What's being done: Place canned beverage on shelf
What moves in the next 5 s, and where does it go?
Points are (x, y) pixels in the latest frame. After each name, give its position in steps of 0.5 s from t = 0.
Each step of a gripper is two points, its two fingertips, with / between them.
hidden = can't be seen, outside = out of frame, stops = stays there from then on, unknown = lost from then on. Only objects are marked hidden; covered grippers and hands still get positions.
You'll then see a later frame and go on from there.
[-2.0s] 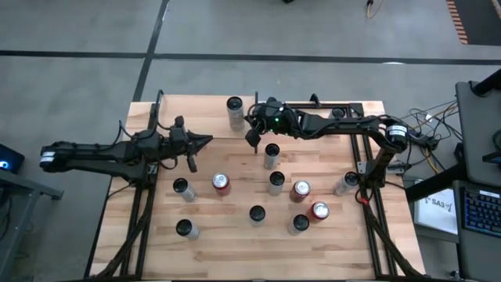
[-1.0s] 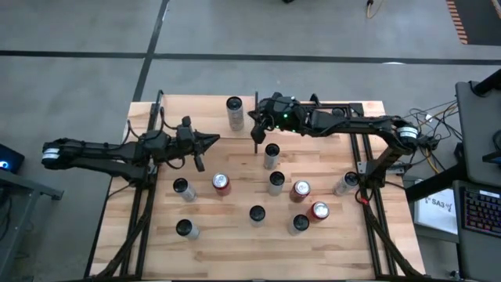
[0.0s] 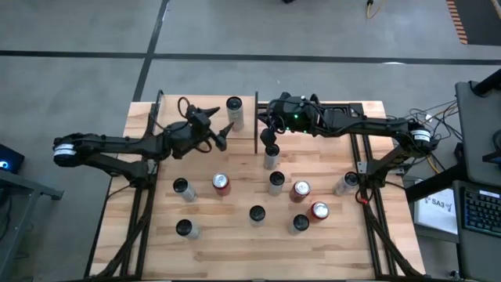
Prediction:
tall silver can with black lid: (236, 114) (236, 114) (236, 114) (236, 114) (229, 111) (220, 109) (212, 107) (209, 109) (205, 110) stops
robot's left gripper: (220, 108)/(234, 121) (226, 107)/(239, 121) (229, 106)/(242, 120) (229, 104)/(242, 116) (231, 105)/(242, 115) (220, 100)/(231, 108) (205, 100)/(216, 108) (200, 103)/(211, 110) (201, 103)/(211, 111) (197, 101)/(211, 110) (192, 103)/(206, 112)

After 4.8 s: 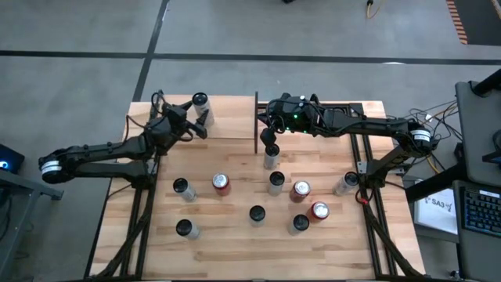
tall silver can with black lid: (204, 110) (203, 110) (203, 110) (203, 110) (203, 110) (200, 106) (197, 102) (196, 100) (196, 100) (196, 99) (197, 96)
robot's left gripper: (194, 101)/(207, 110) (192, 105)/(205, 115) (196, 112)/(208, 123) (203, 120)/(212, 130) (210, 120)/(211, 121) (207, 113)/(207, 113) (202, 108)/(202, 108) (199, 116)/(199, 116) (194, 119)/(194, 119) (195, 110)/(195, 110) (196, 107)/(196, 107)

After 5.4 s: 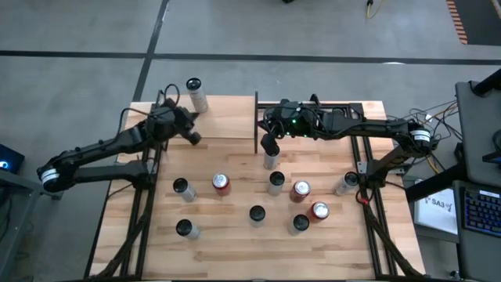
robot's left gripper: (199, 113)/(199, 113) (202, 105)/(202, 105) (202, 103)/(202, 103) (202, 110)/(202, 110) (206, 120)/(206, 120) (209, 125)/(209, 125) (211, 127)/(211, 127) (216, 138)/(216, 138) stops
robot's right gripper: (256, 125)/(256, 125) (256, 125)/(256, 125) (256, 125)/(256, 125) (255, 127)/(255, 127) (255, 130)/(255, 130) (252, 146)/(252, 146) (258, 171)/(258, 171) (301, 184)/(301, 184) (308, 183)/(308, 183) (300, 190)/(312, 183) (295, 196)/(310, 184)

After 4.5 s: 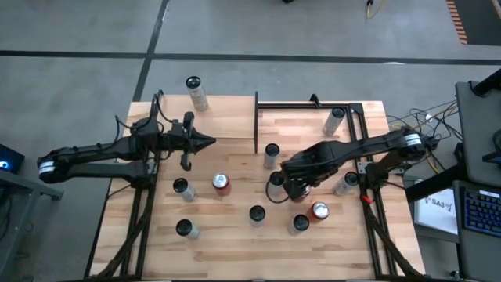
red soda can: (300, 191) (301, 191) (302, 191) (303, 190) hidden (282, 154) (268, 150) (254, 146) (244, 143) (247, 143) (249, 144)
robot's left gripper: (216, 140)/(216, 140) (216, 140)/(216, 140) (216, 139)/(216, 139) (216, 139)/(216, 139) (216, 139)/(216, 139) (216, 139)/(216, 139) (216, 137)/(216, 137) (221, 138)/(221, 139) (228, 135)/(227, 152) (234, 136)/(237, 154) (245, 140)/(249, 160)
robot's right gripper: (300, 190)/(312, 183) (295, 196)/(310, 184) (296, 198)/(308, 186) (308, 190)/(319, 179) (299, 174)/(312, 164) (287, 155)/(299, 143) (264, 144)/(273, 130) (250, 148)/(256, 133) (251, 150)/(258, 134) (255, 150)/(262, 135) (256, 150)/(265, 136)

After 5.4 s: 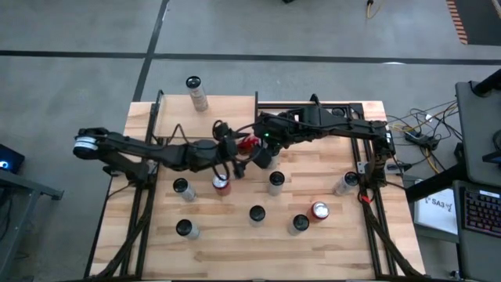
red soda can: (249, 144) (249, 144) (236, 137) (205, 124) (186, 116) (180, 115) (178, 116) (178, 116) (178, 116) (178, 115) (182, 116)
robot's left gripper: (251, 135)/(258, 154) (254, 136)/(260, 152) (244, 133)/(250, 149) (199, 116)/(210, 128) (181, 111)/(194, 119) (172, 108)/(186, 114) (173, 113)/(187, 118) stops
robot's right gripper: (255, 150)/(265, 137) (254, 150)/(264, 136) (257, 140)/(268, 122) (264, 130)/(275, 110) (257, 137)/(267, 117) (253, 137)/(264, 117) stops

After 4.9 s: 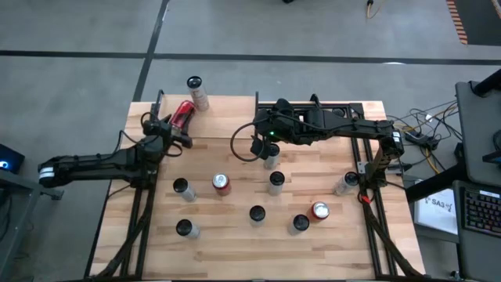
robot's left gripper: (172, 115)/(188, 121) (173, 115)/(189, 122) (166, 106)/(182, 113) (167, 110)/(183, 119) (171, 110)/(186, 119) (176, 109)/(190, 119) (178, 110)/(192, 119) (178, 112)/(192, 122) (177, 115)/(189, 124) (171, 113)/(184, 121) (194, 114)/(203, 127)
robot's right gripper: (252, 136)/(263, 117) (252, 137)/(263, 118) (267, 138)/(276, 118) (282, 137)/(290, 116) (284, 137)/(292, 116) (284, 137)/(292, 116) (284, 137)/(292, 116) (284, 137)/(292, 116) (284, 137)/(292, 117) (283, 137)/(292, 116) (252, 149)/(256, 126)

